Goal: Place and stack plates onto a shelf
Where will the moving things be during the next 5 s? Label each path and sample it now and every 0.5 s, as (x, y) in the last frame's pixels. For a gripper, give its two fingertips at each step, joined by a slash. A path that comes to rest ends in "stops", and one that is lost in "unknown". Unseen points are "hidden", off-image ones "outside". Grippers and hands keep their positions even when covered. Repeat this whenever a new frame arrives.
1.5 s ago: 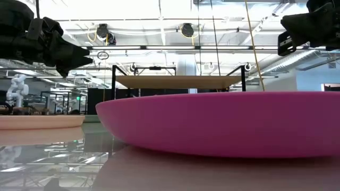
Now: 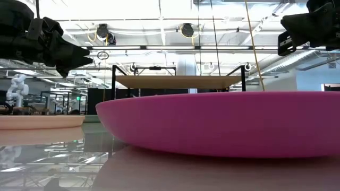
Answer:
robot's right gripper: (282, 27)/(280, 28) (282, 27)/(280, 28) (281, 22)/(280, 23) outside (260, 14)/(260, 16) (240, 15)/(238, 19) (226, 55)/(219, 59) (232, 100)/(220, 97) (228, 114)/(219, 109) (222, 110)/(222, 110) (194, 14)/(194, 14)

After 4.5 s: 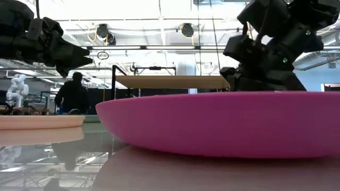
cream plate: hidden hidden hidden hidden hidden (186, 74) (183, 14) (192, 36) (198, 56) (203, 71) (203, 71)
robot's left gripper: (93, 61)/(90, 54) (93, 61)/(90, 54) (93, 61)/(90, 54) (93, 61)/(89, 54) (93, 61)/(90, 54) (93, 61)/(89, 54) (94, 55)/(90, 47) (93, 35)/(89, 25) (92, 35)/(91, 26) (93, 40)/(92, 32) (93, 41)/(93, 33)
robot's right gripper: (222, 110)/(222, 110) (194, 14)/(194, 14) (204, 23)/(204, 24) (224, 104)/(210, 95) (224, 124)/(216, 118) (205, 89)/(205, 89) (193, 1)/(193, 1) (198, 23)/(198, 23) (200, 68)/(200, 68) (206, 71)/(206, 71) (205, 71)/(205, 70)

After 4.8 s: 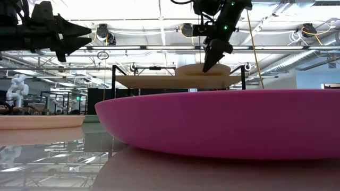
magenta plate: (247, 124) (247, 124) (247, 124) (247, 124) (247, 124) (246, 124) (243, 123) (218, 77) (194, 32) (203, 30) (199, 64)
robot's left gripper: (93, 40)/(92, 31) (93, 42)/(93, 34) (97, 35)/(93, 27) (117, 15)/(101, 15) (111, 25)/(73, 40) (127, 87)/(86, 110) (123, 126)/(106, 134) (140, 44)/(139, 45) (169, 31)/(169, 31) (189, 37)/(189, 37) (186, 64)/(186, 65)
robot's right gripper: (205, 71)/(205, 70) (204, 67)/(204, 66) (198, 9)/(199, 11) outside outside outside outside outside outside outside outside

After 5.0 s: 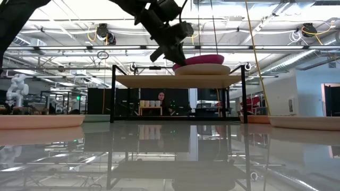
robot's left gripper: (186, 64)/(186, 65) (190, 61)/(188, 63) (188, 42)/(185, 46) outside outside (125, 8)/(122, 2) (123, 9)/(120, 3) (123, 11)/(120, 4) stops
robot's right gripper: outside outside outside outside outside (252, 21)/(243, 30) outside/(338, 73) outside outside outside (269, 45)/(269, 45)

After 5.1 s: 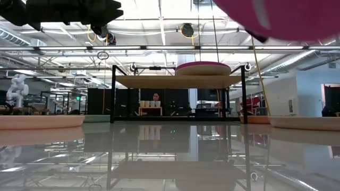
magenta plate: (279, 5) (199, 6) (192, 27) (195, 53) (200, 62) (200, 63) stops
robot's left gripper: (123, 12)/(121, 5) (123, 8)/(120, 2) (122, 2)/outside (122, 3)/outside (122, 3)/outside (122, 3)/outside (123, 3)/outside (123, 5)/outside (123, 7)/outside (123, 7)/outside (123, 18)/(120, 10)
robot's right gripper: (247, 25)/(247, 25) (216, 10)/(216, 10) (211, 33)/(211, 33) (216, 56)/(216, 56) (216, 60)/(217, 61) (200, 33)/(203, 38) (194, 25)/(197, 28) (195, 42)/(196, 43) (196, 54)/(197, 55) (194, 38)/(195, 38) (202, 19)/(203, 20)

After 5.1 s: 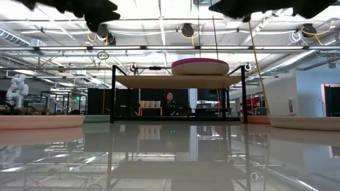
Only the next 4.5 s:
peach plate: hidden hidden hidden hidden hidden hidden (141, 13) (183, 19) (193, 30) (193, 41)
robot's left gripper: (120, 17)/(117, 10) (51, 65)/(34, 59) (12, 100)/outside (2, 125)/outside outside (87, 12)/(87, 12) (149, 12)/(149, 12) (167, 20)/(168, 19) (180, 40)/(180, 40) (179, 47)/(179, 47)
robot's right gripper: (209, 10)/(210, 11) outside outside (220, 3)/(221, 4) (222, 2)/(222, 3) outside outside outside outside outside

